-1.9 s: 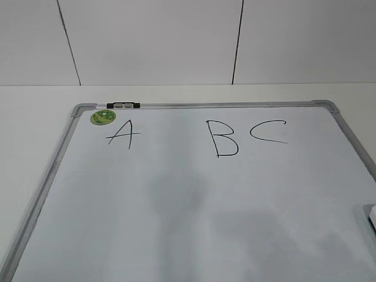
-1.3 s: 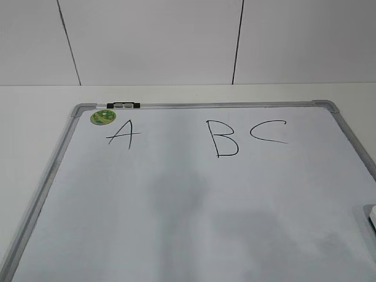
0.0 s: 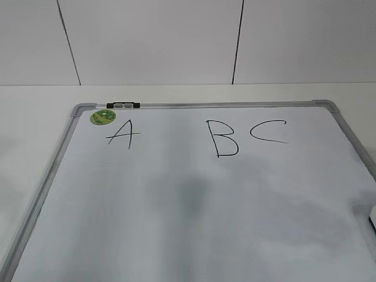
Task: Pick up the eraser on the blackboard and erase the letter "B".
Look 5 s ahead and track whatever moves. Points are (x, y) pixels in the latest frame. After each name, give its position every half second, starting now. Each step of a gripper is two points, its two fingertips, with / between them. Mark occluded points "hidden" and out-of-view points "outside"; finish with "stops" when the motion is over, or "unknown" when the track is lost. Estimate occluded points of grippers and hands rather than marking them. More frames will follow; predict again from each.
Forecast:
robot's left gripper: outside outside (26, 134)/(41, 134) (48, 139)/(61, 139) (58, 148)/(71, 149) (55, 147)/(68, 148) (57, 155)/(70, 156) (62, 159)/(74, 159) (67, 159)/(71, 159) stops

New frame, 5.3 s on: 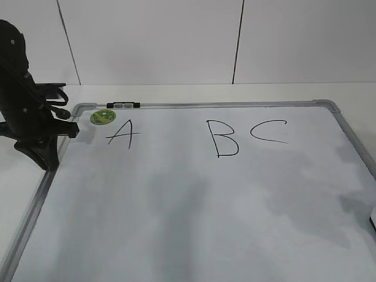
white eraser: (375, 234) (375, 234) (375, 234) (375, 234) (375, 234) (375, 236) (375, 240) (375, 237) (374, 227) (353, 188) (327, 149)
robot's right gripper: outside outside outside outside outside outside (375, 254)/outside outside outside (371, 203)/outside (300, 145)/(339, 148)

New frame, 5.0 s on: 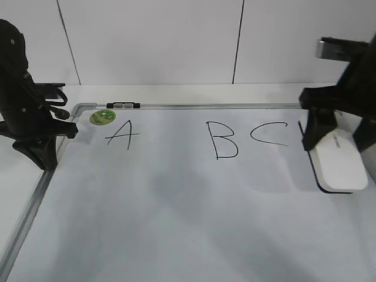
white eraser: (334, 153) (252, 125) (220, 127) (218, 131) (217, 133) (217, 135) (216, 136) (216, 136) (216, 134) (216, 130) (215, 127)
robot's right gripper: (308, 147)/(348, 151) (229, 117)/(260, 117) (198, 127)/(226, 126) (199, 127)/(228, 124) (200, 127)/(229, 124) (202, 128)/(231, 122) (199, 128)/(228, 123) (198, 136)/(226, 131) (199, 137)/(225, 133) (195, 128)/(221, 124) (196, 125)/(222, 122)

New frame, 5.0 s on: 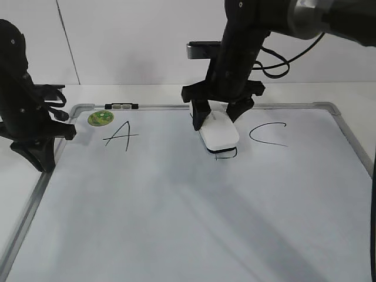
white eraser: (215, 126) (204, 139) (204, 149) (217, 141) (226, 135) (228, 134) (231, 132) (220, 137) (205, 142) (218, 136) (239, 120)
robot's right gripper: (196, 125)/(223, 122) (182, 146)/(208, 139) (189, 150)/(214, 143) (212, 137)/(238, 133) (197, 144)/(222, 138) (187, 148)/(213, 141) (218, 134)/(243, 132) (205, 138)/(230, 135) (184, 147)/(210, 142) (211, 134)/(236, 133) (214, 131)/(239, 131)

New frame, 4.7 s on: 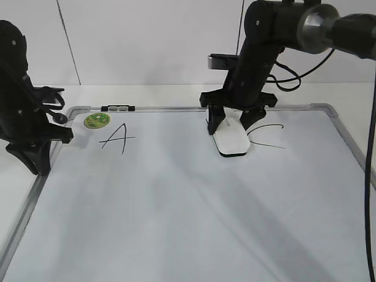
white eraser: (228, 132) (248, 110) (267, 88) (289, 92) (312, 115) (335, 138) (346, 149) (348, 151) stops
robot's right gripper: (214, 133)/(240, 132) (215, 123)/(241, 122) (229, 74)/(258, 74) (289, 117)/(323, 113) (333, 135)/(368, 133) (326, 138)/(357, 135) (327, 149)/(357, 146) (329, 150)/(359, 147) stops

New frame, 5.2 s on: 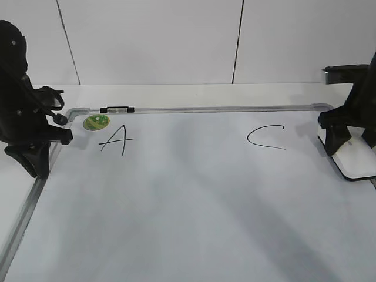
white eraser: (350, 152) (350, 153) (350, 154) (347, 159) stops
robot's left gripper: (58, 168)/(61, 168) (58, 168)/(61, 168) (58, 168)/(61, 168) (58, 169)/(60, 169) (58, 169)/(60, 169) (57, 169)/(60, 170) (46, 145)/(64, 148) (24, 75)/(46, 78) outside outside outside
robot's right gripper: (331, 151)/(361, 148) (331, 152)/(362, 149) (331, 154)/(364, 151) (332, 155)/(365, 152) (335, 131)/(370, 129) (330, 107)/(364, 108) (342, 84)/outside (372, 37)/outside outside outside outside

